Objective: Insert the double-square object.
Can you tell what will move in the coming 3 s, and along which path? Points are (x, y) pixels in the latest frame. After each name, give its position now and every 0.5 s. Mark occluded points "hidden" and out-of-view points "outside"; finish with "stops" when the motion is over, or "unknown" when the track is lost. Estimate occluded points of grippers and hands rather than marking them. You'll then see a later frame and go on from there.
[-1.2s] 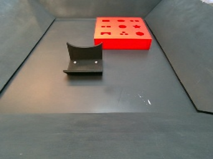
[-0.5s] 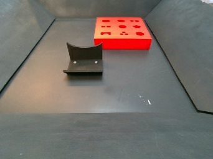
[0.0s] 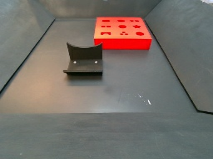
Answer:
blue-grey double-square peg: hidden hidden (106, 7) (107, 9) (107, 10) (106, 13) (106, 18)

